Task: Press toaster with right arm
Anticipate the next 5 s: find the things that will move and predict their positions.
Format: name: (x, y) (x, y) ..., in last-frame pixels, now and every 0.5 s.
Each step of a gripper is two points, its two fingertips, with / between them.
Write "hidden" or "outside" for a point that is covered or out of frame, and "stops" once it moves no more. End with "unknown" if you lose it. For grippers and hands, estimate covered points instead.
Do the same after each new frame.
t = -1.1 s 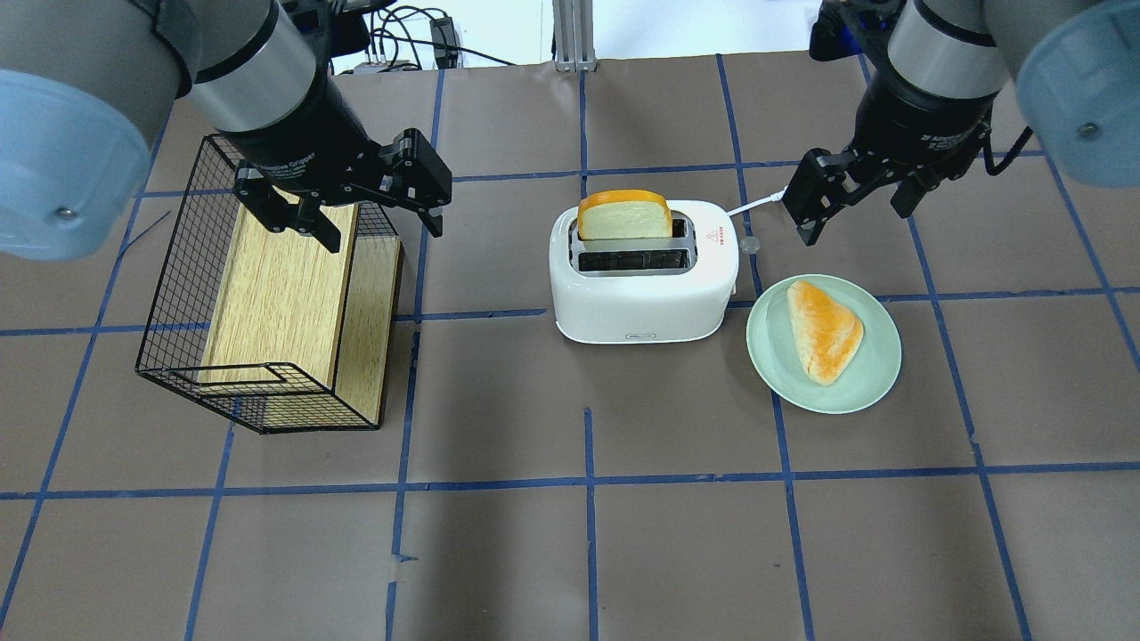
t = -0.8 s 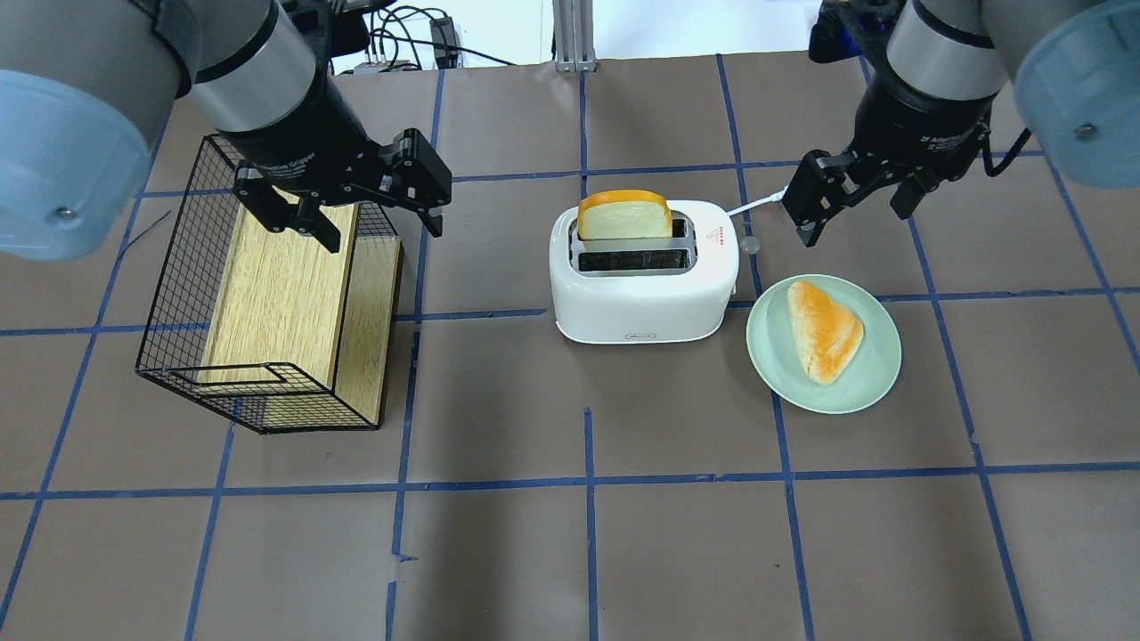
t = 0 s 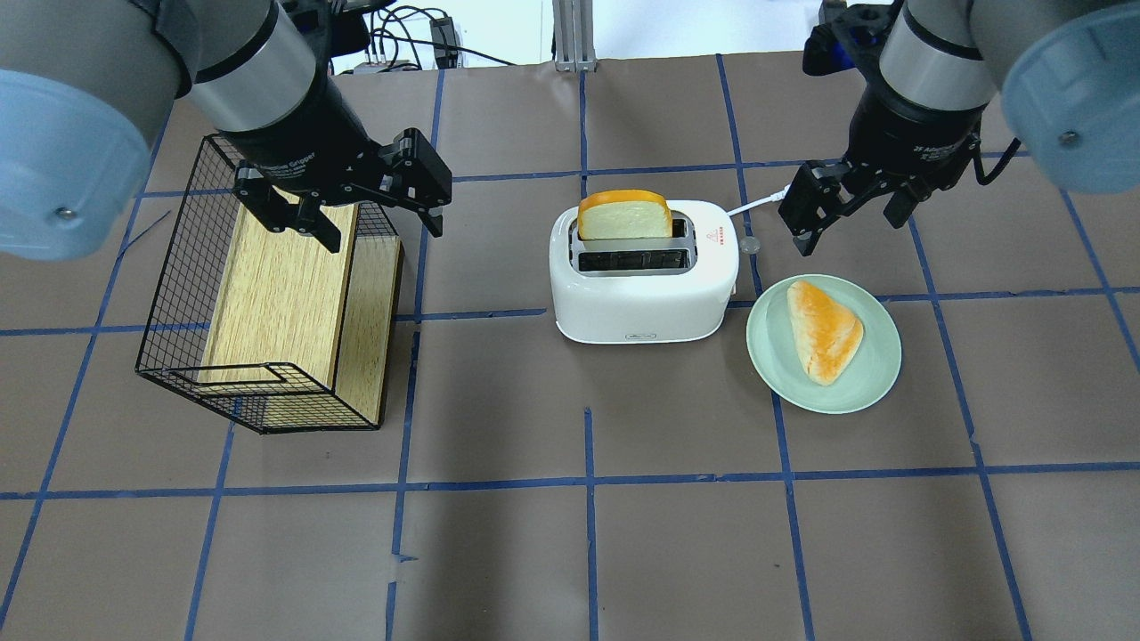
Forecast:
toaster lever knob: (750, 244) (750, 244) (750, 244) (750, 244) (750, 246) (748, 260) (746, 269) (748, 255) (750, 244) stops
right gripper: (803, 253)/(894, 224) (805, 271)/(839, 233) (800, 242)/(809, 231) (772, 239)/(779, 230) (762, 244)/(769, 235) (756, 261)/(761, 252) (753, 268)/(759, 259) (760, 240)/(769, 230) (771, 231)/(795, 204) (780, 253)/(830, 200) (780, 241)/(861, 204)

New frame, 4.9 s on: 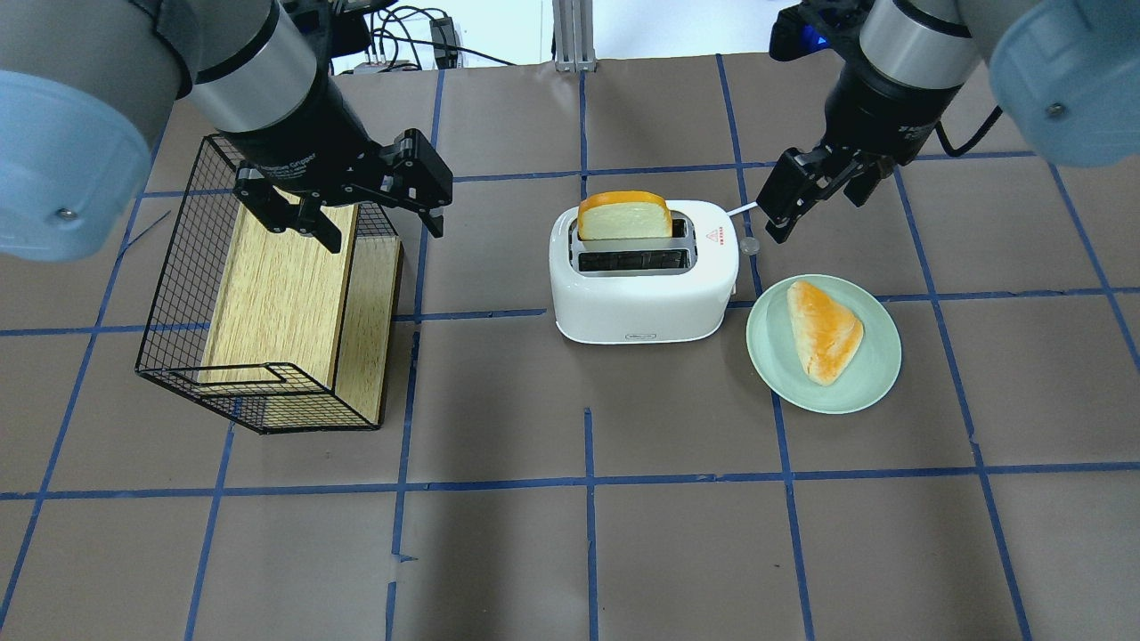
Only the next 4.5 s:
right gripper: (777, 240)/(855, 201) (785, 242)/(872, 210) (778, 245)/(866, 213) (780, 257)/(871, 229) (782, 269)/(876, 245) (782, 281)/(876, 258) stops

